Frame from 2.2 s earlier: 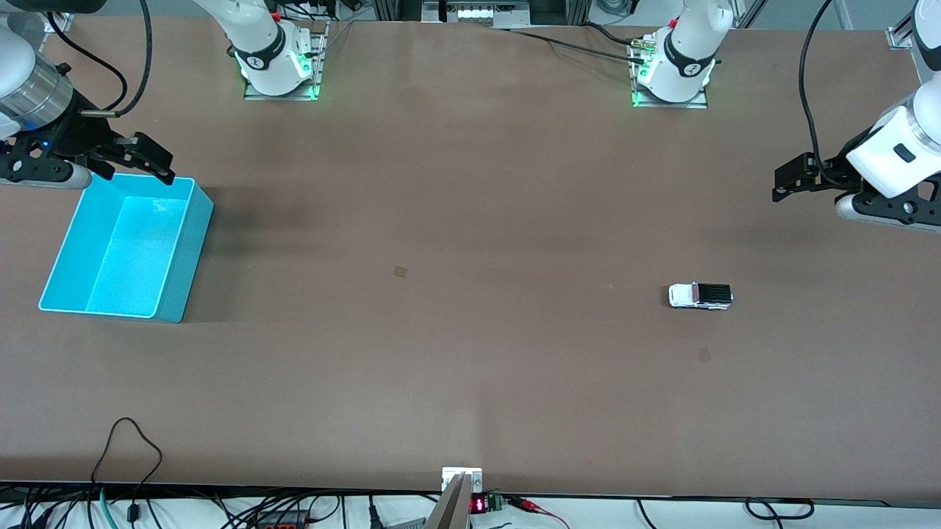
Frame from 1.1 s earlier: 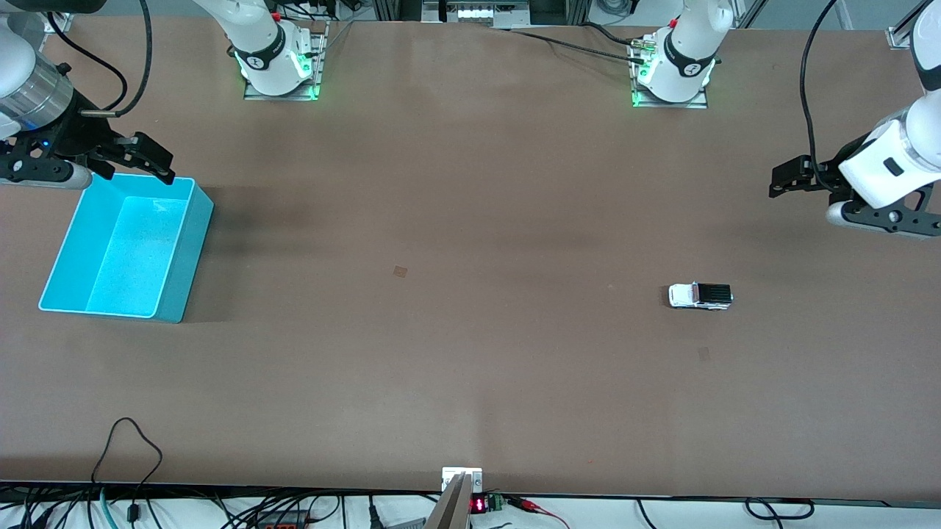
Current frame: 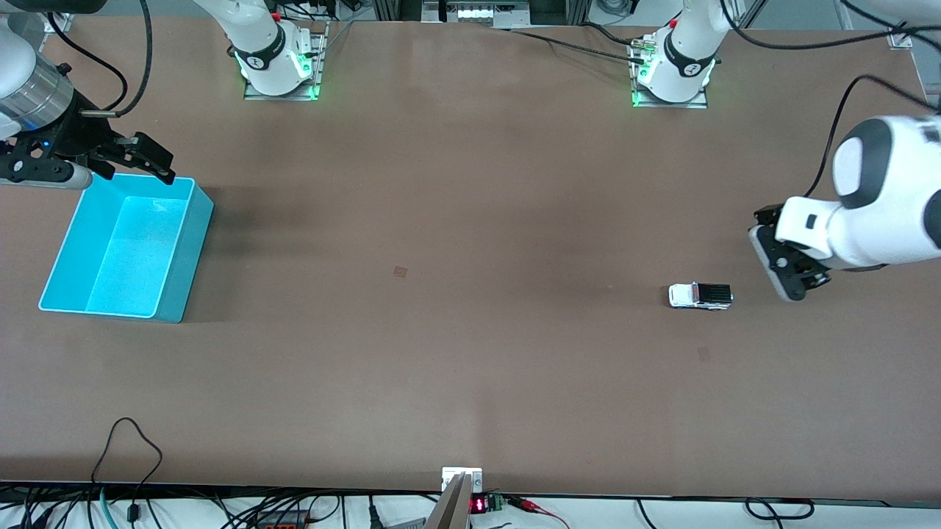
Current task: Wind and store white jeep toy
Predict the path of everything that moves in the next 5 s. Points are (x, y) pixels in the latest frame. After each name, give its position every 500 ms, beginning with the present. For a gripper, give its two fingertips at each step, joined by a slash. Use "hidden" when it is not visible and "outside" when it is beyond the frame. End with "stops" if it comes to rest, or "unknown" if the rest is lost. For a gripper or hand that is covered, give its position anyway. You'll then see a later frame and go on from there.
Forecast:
white toy jeep: (700, 295) (700, 295) (700, 295) (700, 295) (700, 295) (721, 297) (771, 297) (767, 296) (749, 295) (694, 293) (635, 290)
robot's left gripper: (754, 230)/(777, 272) (727, 258)/(737, 299) (710, 271)/(716, 309) (707, 282)/(708, 306) (707, 286)/(708, 304) (726, 285)/(729, 304) (781, 286)/(784, 304) (785, 284)/(788, 305) (790, 272)/(790, 311) (788, 265)/(796, 308) (772, 252)/(792, 294)

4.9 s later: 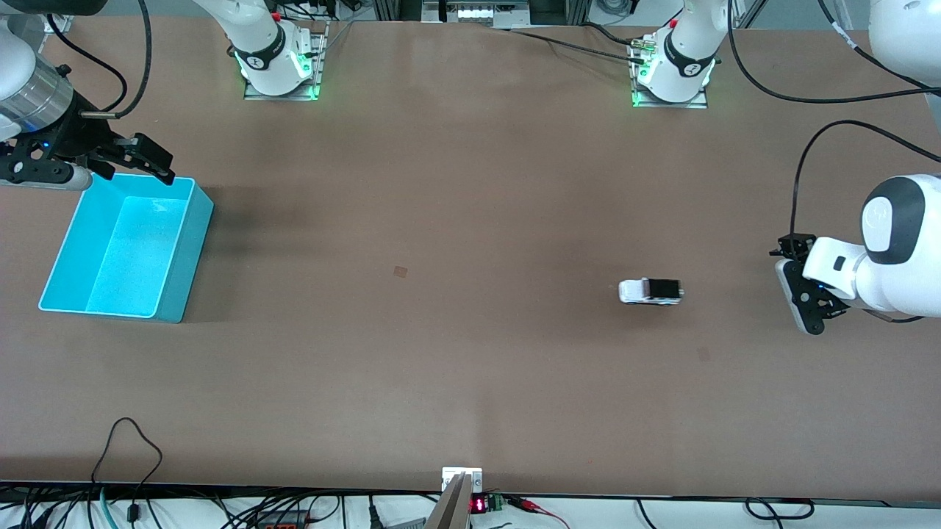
white toy jeep: (650, 291) (576, 288) (503, 286) (438, 283) (379, 281) (356, 281) stops
robot's left gripper: (775, 253)/(792, 295) (766, 254)/(795, 293) (757, 240)/(803, 269) (766, 206)/(824, 213) (783, 195)/(841, 199) (786, 192)/(844, 196) (787, 190)/(845, 194) stops
robot's right gripper: (114, 175)/(169, 180) (114, 175)/(169, 180) (114, 175)/(169, 180) (114, 175)/(169, 180) (114, 176)/(169, 180) (117, 179)/(172, 181) (138, 203)/(191, 186) (233, 223)/(268, 186) (291, 260)/(310, 219) (331, 285)/(346, 248) (345, 297)/(358, 263)

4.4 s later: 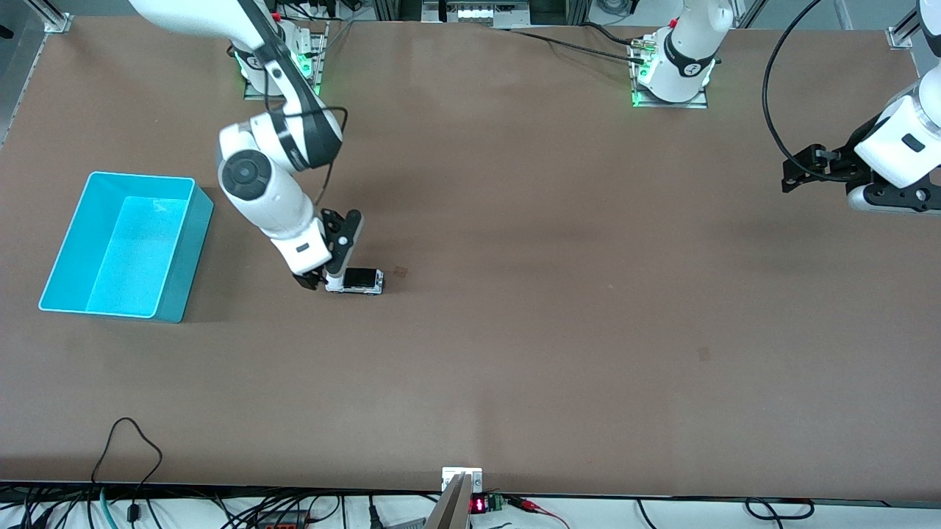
white toy jeep: (356, 281) (354, 283) (352, 285) (313, 284) (243, 278) (191, 270) (166, 258) (142, 245) (140, 242) (149, 243) (151, 244)
robot's right gripper: (324, 281)/(340, 243) (344, 295)/(357, 260) (349, 295)/(357, 272) (320, 295)/(328, 276) (235, 287)/(252, 268) (155, 268)/(179, 257) (113, 248)/(138, 243) (115, 237)/(138, 237) (134, 243)/(155, 243) (137, 242)/(159, 241) (115, 246)/(155, 245)

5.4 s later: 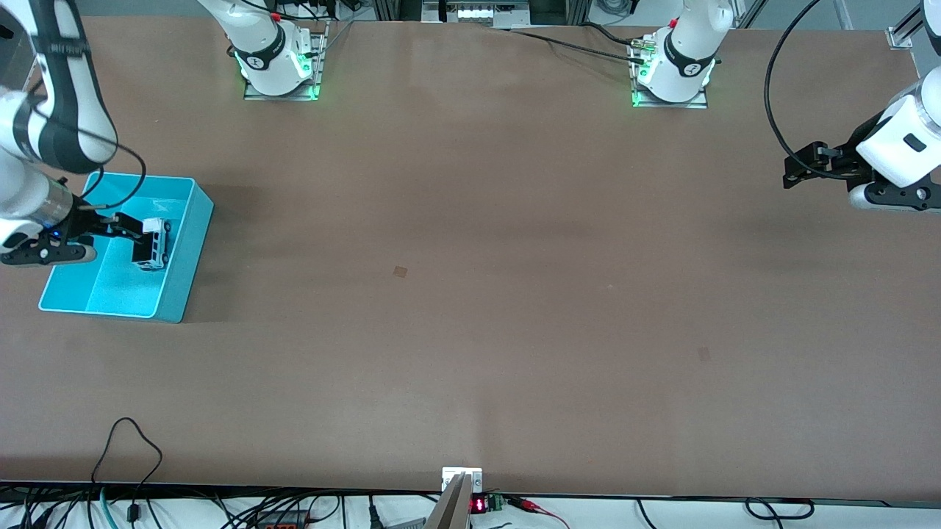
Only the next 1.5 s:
robot's right gripper: (94, 242)/(139, 239) (107, 235)/(156, 227) (114, 219)/(167, 211) (93, 176)/(151, 175)

